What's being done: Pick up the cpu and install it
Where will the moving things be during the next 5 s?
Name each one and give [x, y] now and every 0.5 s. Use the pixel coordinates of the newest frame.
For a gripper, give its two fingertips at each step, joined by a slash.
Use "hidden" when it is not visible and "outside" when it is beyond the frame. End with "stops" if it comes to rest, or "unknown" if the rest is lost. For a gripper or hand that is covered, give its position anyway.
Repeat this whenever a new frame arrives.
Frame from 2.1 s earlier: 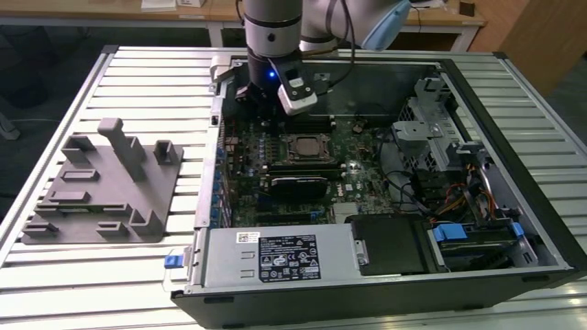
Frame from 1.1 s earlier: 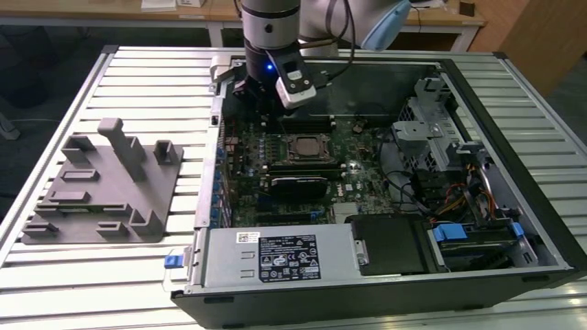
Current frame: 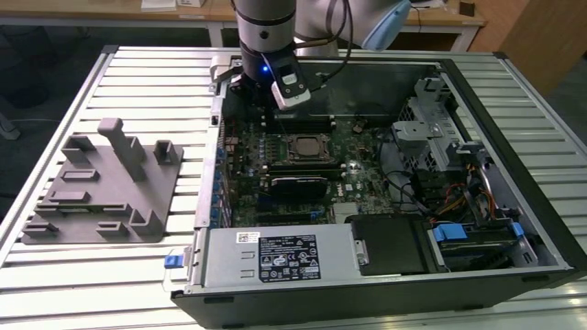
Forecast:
metal CPU socket lever: [280, 125] [280, 125] [281, 124] [282, 124] [284, 123] [286, 122] [290, 123] [295, 125] [300, 126] stops
gripper: [270, 118]/[269, 118] [268, 116]/[268, 116] [268, 116]/[268, 116] [270, 116]/[270, 116] [273, 116]/[273, 116] [278, 116]/[278, 116] [285, 116]/[284, 116] [292, 116]/[291, 116] stops

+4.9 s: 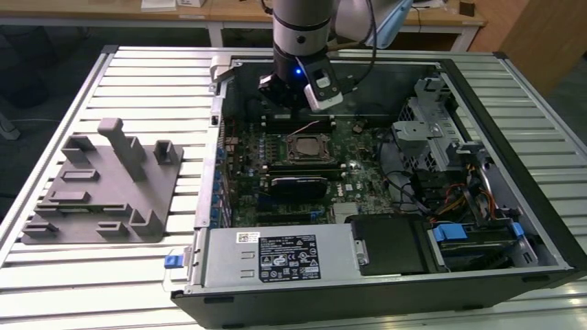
gripper: [294, 117]/[294, 117] [295, 118]/[295, 118] [295, 118]/[295, 118] [299, 119]/[298, 119] [301, 120]/[301, 120] [302, 122]/[302, 122] [303, 123]/[303, 123] stops

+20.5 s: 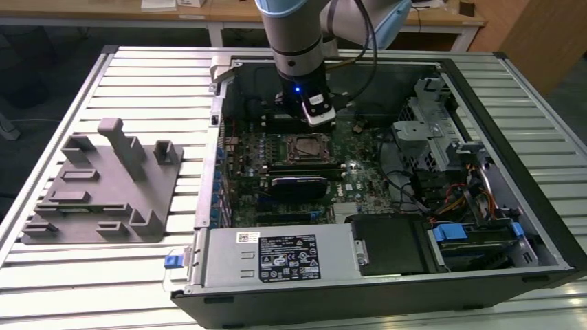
gripper: [313, 127]/[312, 127] [311, 129]/[310, 129] [310, 132]/[310, 132] [311, 136]/[310, 136] [311, 140]/[310, 140] [310, 141]/[310, 141] [311, 143]/[310, 143] [311, 145]/[311, 145] [311, 145]/[311, 145] [311, 141]/[311, 141] [312, 140]/[311, 140]

